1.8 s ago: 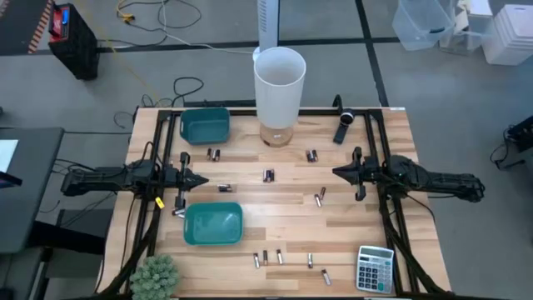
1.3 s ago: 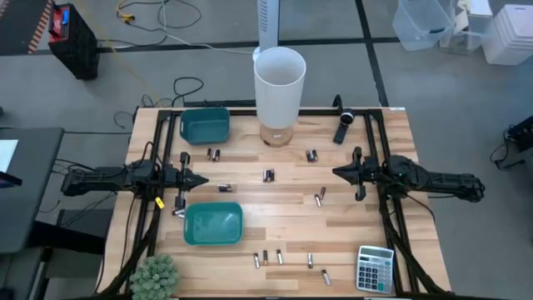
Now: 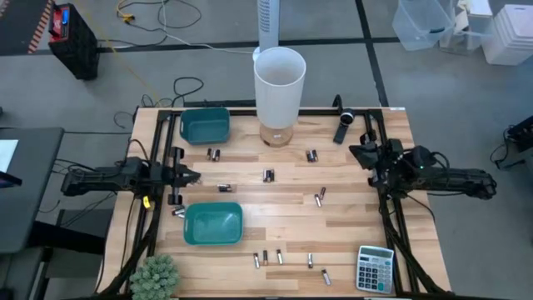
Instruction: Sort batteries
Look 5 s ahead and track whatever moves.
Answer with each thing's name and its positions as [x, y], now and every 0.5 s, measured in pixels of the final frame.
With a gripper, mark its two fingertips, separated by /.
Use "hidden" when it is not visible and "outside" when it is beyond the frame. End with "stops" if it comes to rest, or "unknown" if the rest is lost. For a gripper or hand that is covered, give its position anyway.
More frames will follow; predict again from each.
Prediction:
black and copper battery: [322, 193] [322, 193] [322, 193] hidden hidden hidden hidden hidden [322, 187] [314, 180] [284, 173]
robot's left gripper: [199, 174]/[199, 174] [189, 168]/[188, 168] [196, 161]/[196, 162] [217, 155]/[217, 161] [221, 151]/[223, 159] [220, 143]/[222, 151] [221, 146]/[223, 153] [221, 145]/[223, 153] [221, 145]/[223, 153] [221, 145]/[223, 152] [219, 140]/[222, 146]
robot's right gripper: [348, 149]/[347, 147] [332, 147]/[332, 144] [307, 156]/[308, 152] [316, 172]/[320, 167] [322, 187]/[329, 182] [321, 194]/[330, 190] [321, 193]/[330, 190] [324, 192]/[328, 190] [324, 190]/[326, 189] [312, 183]/[313, 182] [282, 174]/[283, 173]

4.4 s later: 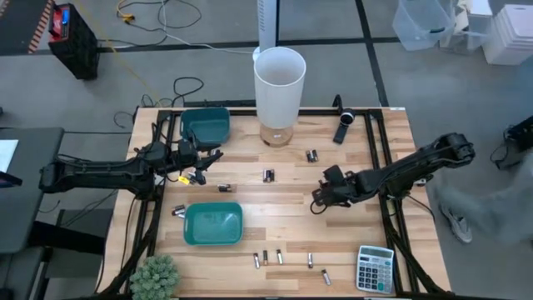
black and copper battery: [321, 182] [289, 172] [263, 180] [238, 188] [225, 193] [225, 165] hidden hidden hidden hidden hidden
robot's left gripper: [221, 145]/[223, 153] [219, 141]/[222, 147] [218, 139]/[221, 145] [212, 137]/[215, 143] [212, 138]/[215, 144] [211, 136]/[214, 143] [196, 139]/[197, 148] [183, 140]/[184, 148] stops
robot's right gripper: [318, 185]/[320, 184] [287, 175]/[288, 173] [258, 180]/[259, 178] [235, 191]/[236, 188] [228, 197]/[229, 194] [226, 168]/[227, 165] [218, 142]/[218, 140] [196, 128]/[197, 126] [206, 119]/[208, 117] [215, 116]/[217, 115] [219, 118]/[221, 117]

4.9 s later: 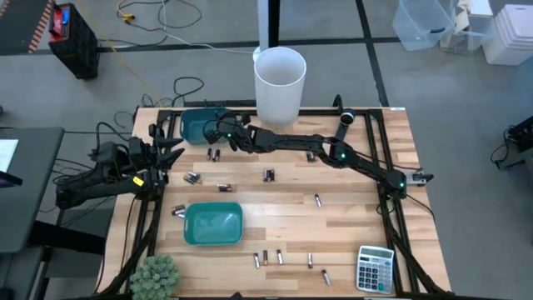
robot's left gripper: [184, 140]/[185, 149] [184, 140]/[185, 149] [184, 141]/[185, 149] [186, 142]/[187, 150] [189, 141]/[190, 149] [190, 141]/[192, 148] [190, 141]/[192, 149] [191, 142]/[192, 149] [191, 142]/[193, 150] [195, 142]/[197, 149] [211, 142]/[214, 149]
robot's right gripper: [218, 117]/[220, 116] [221, 121]/[223, 120] [218, 120]/[224, 117] [205, 121]/[212, 115] [205, 143]/[210, 134] [195, 144]/[198, 136] [186, 151]/[188, 145] [194, 158]/[194, 157] [198, 151]/[198, 151] [253, 147]/[253, 146] [291, 155]/[291, 154]

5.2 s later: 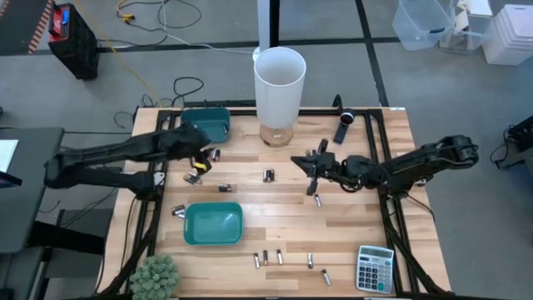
black and copper battery: [189, 180] [189, 180] [189, 180] [189, 180] [189, 180] [189, 180] [189, 180] [189, 180] [186, 183] [183, 187] [182, 188]
robot's left gripper: [210, 143]/[213, 150] [195, 159]/[197, 165] [197, 166]/[198, 173] [195, 171]/[196, 177] [195, 172]/[196, 178] [196, 173]/[197, 179] [196, 172]/[197, 179] [197, 172]/[198, 178] [198, 174]/[199, 180] [196, 172]/[197, 176] [196, 172]/[197, 175]

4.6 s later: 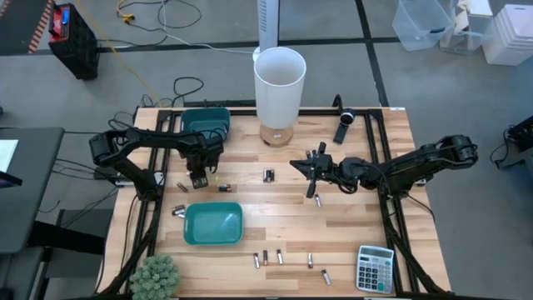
silver battery: [192, 176] [191, 176] [191, 176] [192, 174] hidden hidden [214, 214] [216, 222] [219, 234] stops
robot's left gripper: [196, 172]/[197, 176] [196, 172]/[197, 175] [199, 169]/[200, 172] [200, 169]/[200, 172] [214, 166]/[214, 168] [216, 190]/[215, 192] [215, 215]/[213, 218] [217, 218]/[214, 223] [220, 210]/[217, 218] [235, 188]/[234, 197] [228, 170]/[228, 179]
robot's right gripper: [290, 162]/[290, 161] [290, 162]/[290, 161] [290, 162]/[290, 161] [290, 162]/[290, 161] [290, 162]/[290, 161] [290, 162]/[290, 161] [290, 163]/[290, 161] [289, 168]/[291, 163] [289, 172]/[291, 164] [293, 180]/[297, 172] [311, 194]/[317, 187]

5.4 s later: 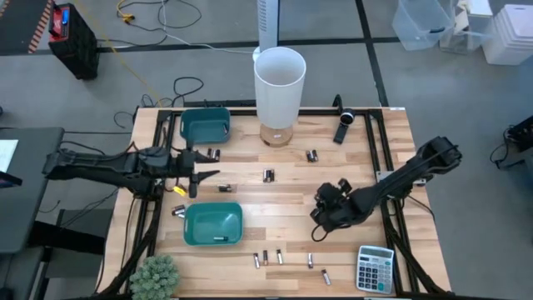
silver battery: hidden hidden hidden hidden [288, 193] [267, 201] [240, 211] [230, 225] [232, 222] stops
robot's left gripper: [219, 161]/[220, 170] [217, 162]/[218, 171] [217, 162]/[218, 171] [217, 162]/[218, 171] [217, 162]/[218, 171] [217, 162]/[218, 171] [217, 162]/[218, 171] [216, 163]/[217, 172] [215, 161]/[216, 170] [207, 162]/[209, 169] [200, 167]/[203, 174]
robot's right gripper: [314, 198]/[320, 192] [315, 202]/[321, 197] [316, 202]/[317, 201] [310, 202]/[311, 201] [293, 198]/[293, 197] [267, 199]/[267, 197] [239, 214]/[238, 212] [227, 229]/[224, 221] [229, 226]/[225, 215] [244, 199]/[242, 187] [269, 174]/[269, 164]

